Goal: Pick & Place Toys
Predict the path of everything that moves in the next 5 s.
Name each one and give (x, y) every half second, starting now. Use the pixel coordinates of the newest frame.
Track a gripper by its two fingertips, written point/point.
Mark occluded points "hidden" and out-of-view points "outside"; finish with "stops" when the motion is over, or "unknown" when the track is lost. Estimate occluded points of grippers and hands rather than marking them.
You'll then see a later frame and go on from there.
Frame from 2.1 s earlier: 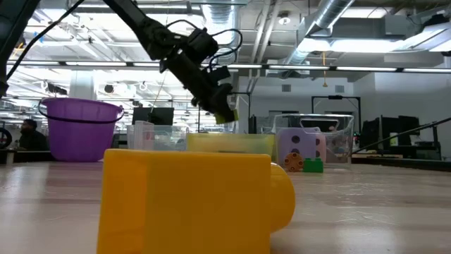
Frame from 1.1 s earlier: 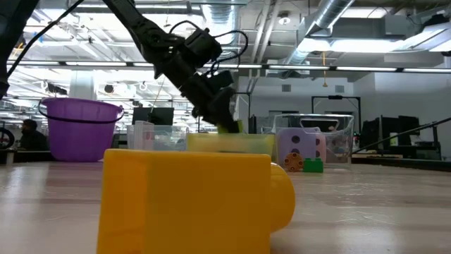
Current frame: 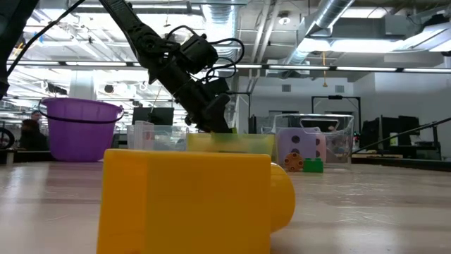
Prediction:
yellow single-stud block: (194, 203) (194, 203) (194, 203) (194, 203) (194, 203) (194, 203) (194, 203) (194, 203) (194, 203) (196, 203) (241, 201)
robot's left gripper: (228, 139)/(232, 138) (228, 138)/(232, 138) (232, 133)/(237, 132) (232, 133)/(238, 132) (241, 113)/(247, 110) (253, 88)/(258, 80) (218, 87)/(217, 60) outside outside (253, 124)/(104, 53) (238, 195)/(160, 228)

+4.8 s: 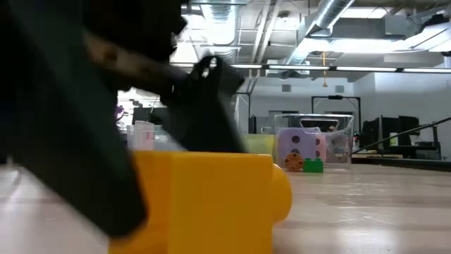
yellow single-stud block: (199, 203) (304, 198) (309, 199) (309, 199) (309, 199) (309, 199) (309, 199) (309, 199) (311, 195) (314, 191) (316, 183)
robot's left gripper: (246, 179)/(123, 196) (254, 189)/(232, 201) (252, 189)/(251, 190) (193, 180)/(191, 181) (178, 60)/(182, 51) (164, 22)/(173, 5) (167, 28)/(177, 14) stops
robot's right gripper: outside outside outside outside outside outside/(322, 55) (284, 83)/(302, 129) (281, 102)/(300, 147) (288, 168)/(311, 193) (312, 211)/(327, 212) (315, 214)/(322, 211)

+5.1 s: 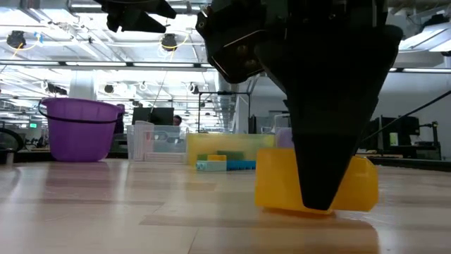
yellow single-stud block: (316, 181) (324, 126) (309, 41) (275, 30) (252, 46) (234, 74) (218, 114) (218, 119) (219, 124) (220, 125) hidden
robot's left gripper: (167, 30)/(176, 15) (166, 31)/(175, 16) (160, 36)/(167, 15) (153, 39)/(155, 5) (159, 31)/outside (168, 28)/(181, 3) (168, 31)/(182, 10) (168, 29)/(183, 12) (162, 20)/(176, 2) (158, 15)/outside (158, 15)/outside
robot's right gripper: (317, 213)/(321, 211) (326, 148)/(328, 149) (306, 55)/(314, 60) (281, 23)/(290, 30) (242, 48)/(248, 55) (228, 73)/(232, 79) (212, 115)/(218, 121) (212, 125)/(219, 129) (214, 127)/(222, 130) stops

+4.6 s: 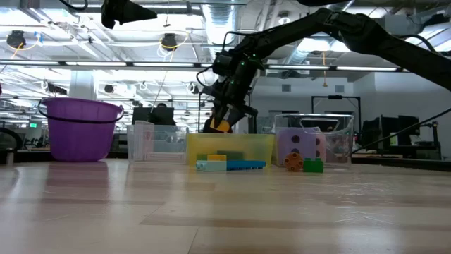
robot's left gripper: (158, 15)/outside (158, 15)/outside (159, 14)/outside (163, 1)/outside (161, 5)/outside (158, 10)/outside (154, 14)/outside (157, 9)/outside outside outside outside
robot's right gripper: (215, 128)/(223, 131) (213, 127)/(225, 132) (213, 111)/(226, 117) (213, 76)/(227, 85) (235, 64)/(252, 69) (235, 38)/(257, 45) (334, 41)/(360, 48) (308, 83)/(338, 95) (264, 126)/(293, 137) (274, 142)/(304, 150) (273, 143)/(302, 150)

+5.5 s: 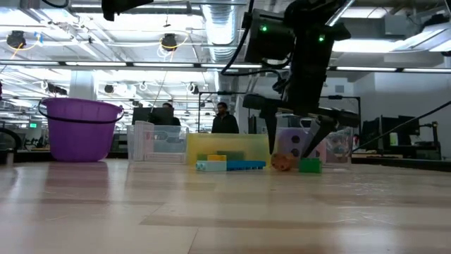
green toy brick: (310, 165) (311, 165) (314, 166) (314, 166) (314, 166) (315, 166) (316, 166) (314, 163) (306, 150) (280, 119) (240, 80)
robot's right gripper: (272, 158)/(302, 164) (273, 158)/(302, 163) (271, 142)/(301, 148) (302, 148)/(333, 147) (297, 161)/(326, 157) (303, 169)/(331, 166) (304, 175)/(331, 172) (309, 175)/(328, 175) (310, 171)/(329, 171) (271, 125)/(291, 129) (228, 77)/(243, 83)

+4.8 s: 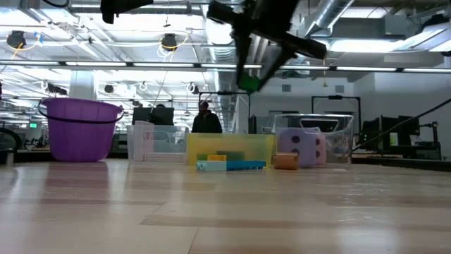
green toy brick: (249, 83) (229, 80) (216, 92) (206, 116) (206, 126) (209, 127) (210, 128) (212, 129) (214, 132) (215, 139) (214, 147)
robot's right gripper: (240, 89)/(257, 94) (220, 81)/(233, 86) (206, 90)/(218, 97) (197, 119)/(210, 125) (198, 127)/(210, 133) (202, 128)/(214, 133) (201, 128)/(212, 133) (203, 129)/(214, 134) (205, 131)/(217, 135) (203, 142)/(215, 147) (198, 141)/(211, 146)

